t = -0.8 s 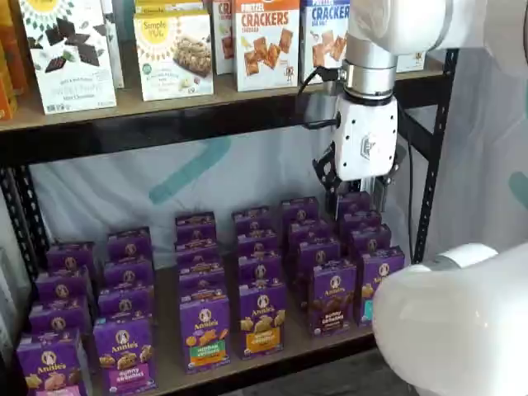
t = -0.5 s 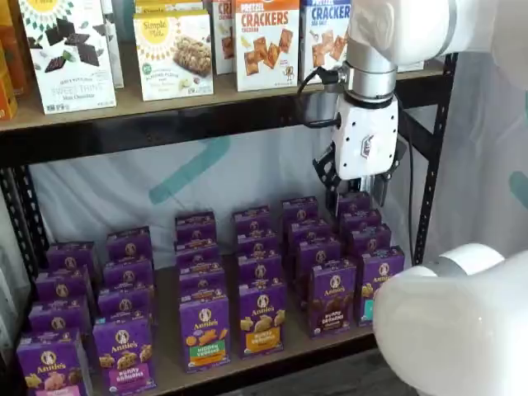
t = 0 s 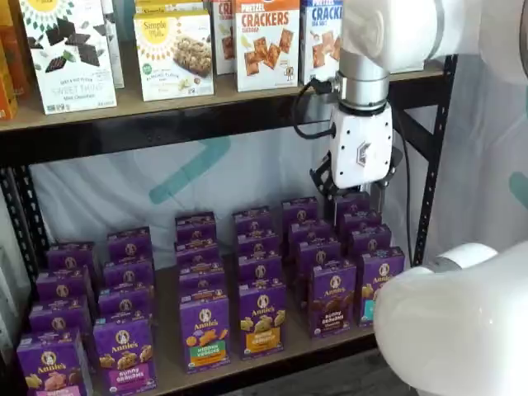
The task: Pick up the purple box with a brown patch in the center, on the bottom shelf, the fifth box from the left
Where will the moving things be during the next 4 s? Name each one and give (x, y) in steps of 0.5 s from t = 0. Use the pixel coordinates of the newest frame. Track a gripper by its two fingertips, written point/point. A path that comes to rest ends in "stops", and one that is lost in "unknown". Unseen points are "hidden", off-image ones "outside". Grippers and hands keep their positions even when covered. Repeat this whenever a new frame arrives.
white robot gripper with black fingers: (331, 225)/(379, 216) (320, 252)/(367, 243) (309, 280)/(356, 269) (311, 282)/(353, 272) (317, 288)/(357, 279) (316, 288)/(354, 279) (317, 288)/(351, 280) (318, 284)/(352, 276) (316, 276)/(347, 267)

